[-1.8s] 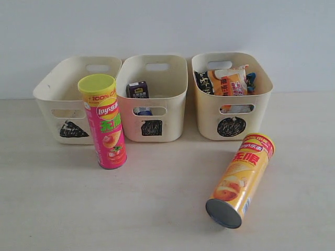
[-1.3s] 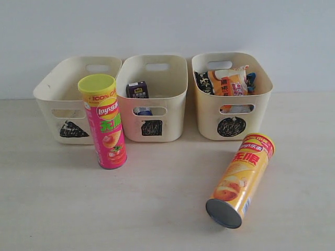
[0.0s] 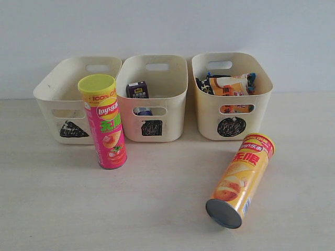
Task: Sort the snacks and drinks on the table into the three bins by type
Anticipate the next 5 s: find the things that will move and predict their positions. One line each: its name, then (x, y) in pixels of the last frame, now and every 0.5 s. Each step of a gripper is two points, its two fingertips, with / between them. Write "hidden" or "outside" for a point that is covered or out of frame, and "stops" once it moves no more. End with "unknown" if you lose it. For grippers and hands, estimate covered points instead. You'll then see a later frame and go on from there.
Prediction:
robot's left gripper: outside outside outside outside outside outside (17, 90)/(19, 90) (83, 140)/(87, 141) (85, 126)/(125, 139) (97, 116)/(135, 127) (105, 118)/(129, 124)

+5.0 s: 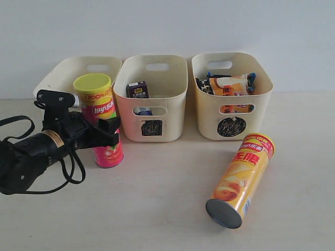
pink chips can: (100, 121) (91, 110) (72, 69) (66, 38) (78, 62) (87, 76) (95, 82) stops
robot's left gripper: (105, 118)/(129, 124) (95, 107)/(121, 112) (71, 66)/(101, 70) (56, 22)/(88, 27) (75, 47)/(101, 52) (78, 66)/(109, 72) (72, 51)/(100, 58) (72, 60)/(74, 61) (102, 78)/(103, 79) (179, 99)/(180, 100) (227, 134)/(229, 136)

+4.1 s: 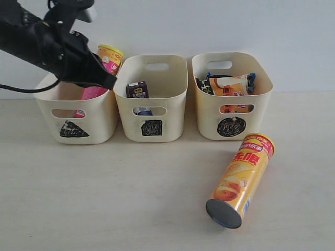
yellow chips can: (241, 180) (241, 180) (241, 180) (241, 180) (242, 180) (243, 181) (241, 175) (240, 145) (196, 86) (91, 29) (60, 35)
robot's left gripper: (118, 84)/(119, 84) (190, 103)/(192, 105) (239, 137)/(240, 139) (240, 145)/(278, 184) (250, 148)/(291, 188) (247, 157)/(282, 193) (247, 164)/(273, 190) (251, 127)/(279, 153) (193, 67)/(221, 91) (84, 16)/(116, 32) (51, 26)/(81, 37)

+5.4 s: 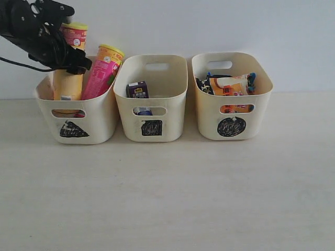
yellow chips can: (70, 71) (73, 85) (82, 95) (86, 98) stops
robot's left gripper: (66, 58)/(91, 68) (61, 59)/(100, 72) (50, 42)/(81, 51) (43, 59)/(45, 59) (24, 78)/(26, 78) outside outside outside outside outside outside

